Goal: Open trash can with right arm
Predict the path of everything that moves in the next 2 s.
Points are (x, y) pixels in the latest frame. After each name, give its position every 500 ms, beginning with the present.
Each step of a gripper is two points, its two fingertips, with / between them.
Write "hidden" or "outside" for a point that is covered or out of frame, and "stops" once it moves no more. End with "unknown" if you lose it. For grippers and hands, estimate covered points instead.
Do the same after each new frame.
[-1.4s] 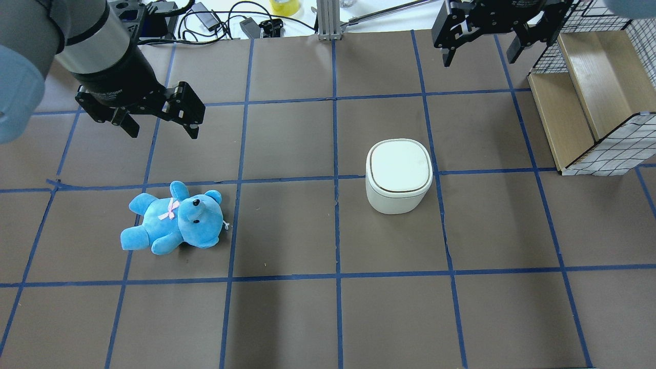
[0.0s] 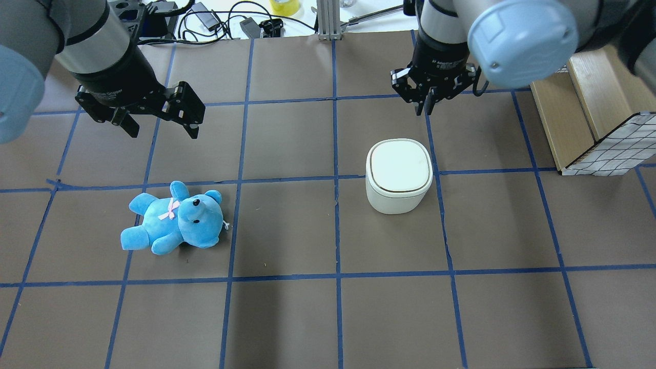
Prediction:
white trash can lid: (400, 165) (400, 165) (400, 166) (397, 163) (388, 156)
robot's right gripper: (419, 113)/(428, 112) (413, 152)/(413, 152) (413, 165)/(413, 165) (411, 148)/(416, 148) (404, 98)/(445, 95)

